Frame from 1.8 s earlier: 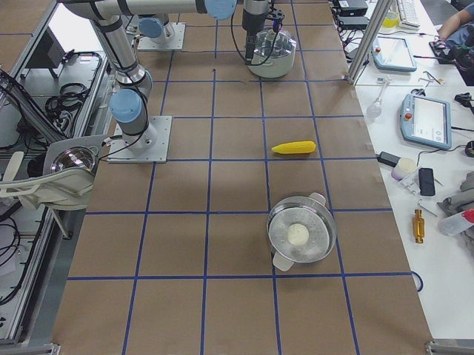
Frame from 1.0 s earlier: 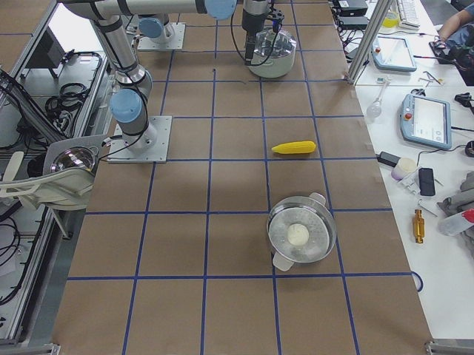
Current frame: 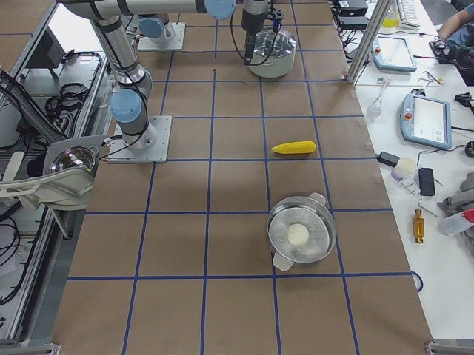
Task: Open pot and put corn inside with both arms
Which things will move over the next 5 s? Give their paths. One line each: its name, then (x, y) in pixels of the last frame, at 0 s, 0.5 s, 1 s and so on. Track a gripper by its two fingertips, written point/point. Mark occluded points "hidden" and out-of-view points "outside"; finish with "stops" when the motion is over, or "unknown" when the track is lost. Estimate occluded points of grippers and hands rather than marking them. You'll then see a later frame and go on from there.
glass pot lid: (272, 42) (272, 42) (272, 42) (272, 42) (272, 42) (272, 39) (273, 33) (273, 27) (270, 13) (265, 7) (259, 13)
left gripper: (247, 64)/(248, 58) (247, 64)/(248, 58) (249, 68)/(250, 62) (252, 74)/(253, 68) (256, 81)/(256, 74) (267, 96)/(267, 89) (283, 117)/(284, 110) (300, 139)/(300, 131) (304, 151)/(304, 142) (303, 155)/(302, 145) (301, 154)/(301, 145)
right gripper: (276, 33)/(276, 27) (276, 33)/(276, 27) (275, 34)/(275, 29) (275, 36)/(275, 31) (275, 38)/(275, 34) (275, 36)/(275, 31) (276, 30)/(276, 25) (277, 23)/(277, 20) outside outside (262, 10)/(262, 7)

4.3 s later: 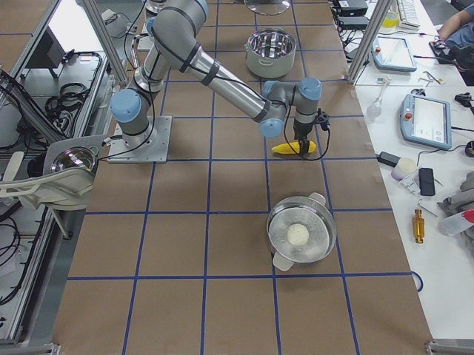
yellow corn cob: (294, 148) (295, 149) (298, 130) (302, 94) (294, 69) (282, 47) (275, 38) (274, 47) (274, 53) stops
glass pot lid: (267, 4) (262, 10) (258, 16) (257, 20) stops
left gripper: (304, 155)/(303, 145) (302, 155)/(301, 146) (302, 136)/(302, 127) (305, 99)/(305, 91) (297, 74)/(297, 66) (285, 51)/(285, 44) (280, 38)/(279, 30) (283, 36)/(282, 29) (282, 38)/(280, 32) (272, 48)/(272, 41) (263, 57)/(263, 51)

